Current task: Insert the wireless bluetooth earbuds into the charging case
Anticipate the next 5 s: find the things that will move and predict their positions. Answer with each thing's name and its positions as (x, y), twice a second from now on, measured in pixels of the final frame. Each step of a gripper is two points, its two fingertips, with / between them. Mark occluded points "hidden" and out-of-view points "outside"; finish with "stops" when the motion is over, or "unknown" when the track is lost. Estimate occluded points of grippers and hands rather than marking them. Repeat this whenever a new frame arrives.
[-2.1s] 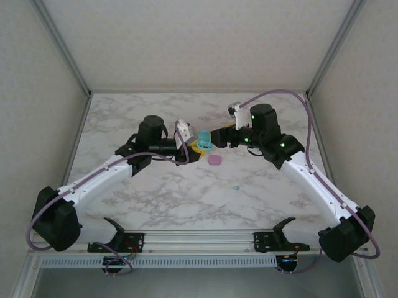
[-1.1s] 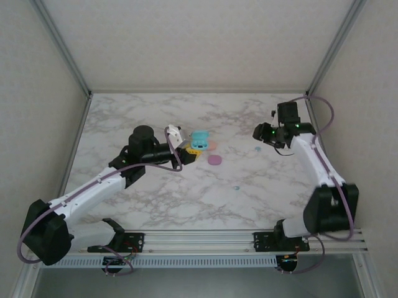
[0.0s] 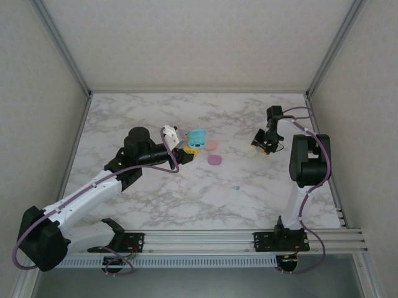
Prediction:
teal charging case: (197, 139) (197, 139) (197, 140) (197, 140) (197, 140) (196, 140) (196, 140) (190, 132) (193, 129) (197, 132) (197, 131)
teal earbud: (257, 149) (257, 149) (257, 148) (256, 148) (256, 148) (255, 148) (252, 147) (228, 127) (218, 130) (202, 131) (201, 132)
robot's left gripper: (195, 142)/(198, 150) (195, 142)/(198, 150) (195, 143)/(198, 150) (195, 143)/(198, 151) (195, 143)/(198, 151) (195, 143)/(198, 151) (194, 143)/(198, 151) (188, 135)/(192, 142) (192, 133)/(195, 139) (196, 136)/(199, 143) (197, 135)/(200, 142)
robot's right gripper: (254, 147)/(260, 151) (252, 146)/(257, 149) (252, 146)/(256, 148) (252, 148)/(256, 149) (252, 147)/(257, 148) (252, 148)/(256, 148) (249, 146)/(252, 147) (226, 124)/(227, 125) (217, 126)/(217, 128) (203, 131)/(204, 132) (201, 130)/(203, 131)

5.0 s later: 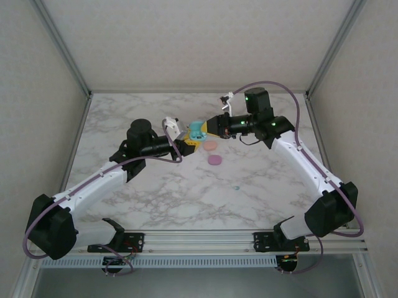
teal earbud: (236, 188) (236, 188) (236, 188) (236, 188) (236, 188) (236, 188) (236, 188) (235, 188) (232, 188) (229, 189) (226, 192)
robot's right gripper: (201, 130)/(203, 131) (200, 130)/(202, 131) (201, 131)/(204, 131) (203, 131)/(207, 131) (230, 128)/(237, 129) (240, 182)/(248, 187) (231, 188)/(239, 193) (226, 182)/(232, 185) (228, 184)/(234, 186) (223, 188)/(231, 190) (218, 192)/(226, 193)

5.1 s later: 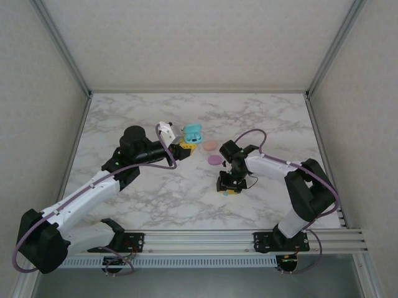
teal earbud: (226, 193) (226, 193) (226, 193) (226, 193) (226, 193) (226, 193) (226, 192) hidden hidden hidden (192, 138)
robot's right gripper: (219, 193)/(226, 194) (218, 187)/(225, 186) (219, 192)/(226, 190) (220, 194)/(227, 192) (223, 194)/(228, 193) (221, 194)/(227, 192) (223, 193)/(226, 192) (217, 167)/(219, 166) (201, 140)/(203, 141) (191, 136)/(193, 137) (190, 136)/(192, 136)

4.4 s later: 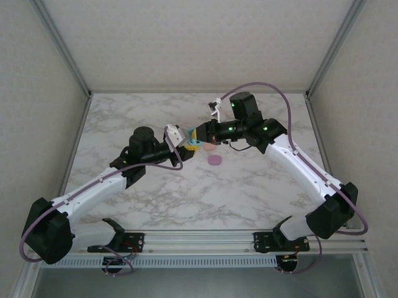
robot's right gripper: (192, 137)/(194, 138) (190, 135)/(192, 136) (190, 136)/(192, 137) (190, 137)/(193, 138) (191, 136)/(195, 137) (193, 133)/(198, 134) (196, 117)/(206, 118) (192, 128)/(202, 129) (195, 132)/(206, 134) (199, 135)/(205, 140) (196, 136)/(198, 140)

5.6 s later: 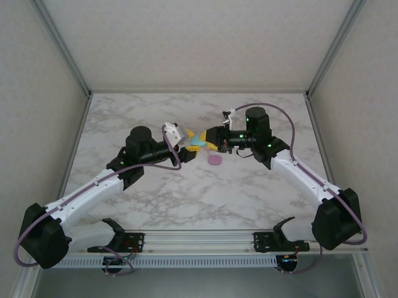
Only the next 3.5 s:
teal charging case: (198, 140) (210, 166) (210, 179) (213, 181) stops
robot's left gripper: (194, 135)/(200, 147) (176, 136)/(187, 150) (166, 129)/(182, 143) (162, 128)/(183, 144) (111, 134)/(135, 131) (111, 143)/(133, 140) (114, 149)/(135, 145) (115, 147)/(136, 144)
robot's right gripper: (200, 140)/(201, 143) (209, 163)/(212, 166) (208, 178)/(212, 181) (216, 175)/(229, 180) (269, 145)/(292, 150) (254, 145)/(274, 143) (258, 146)/(279, 147) (258, 146)/(279, 147)

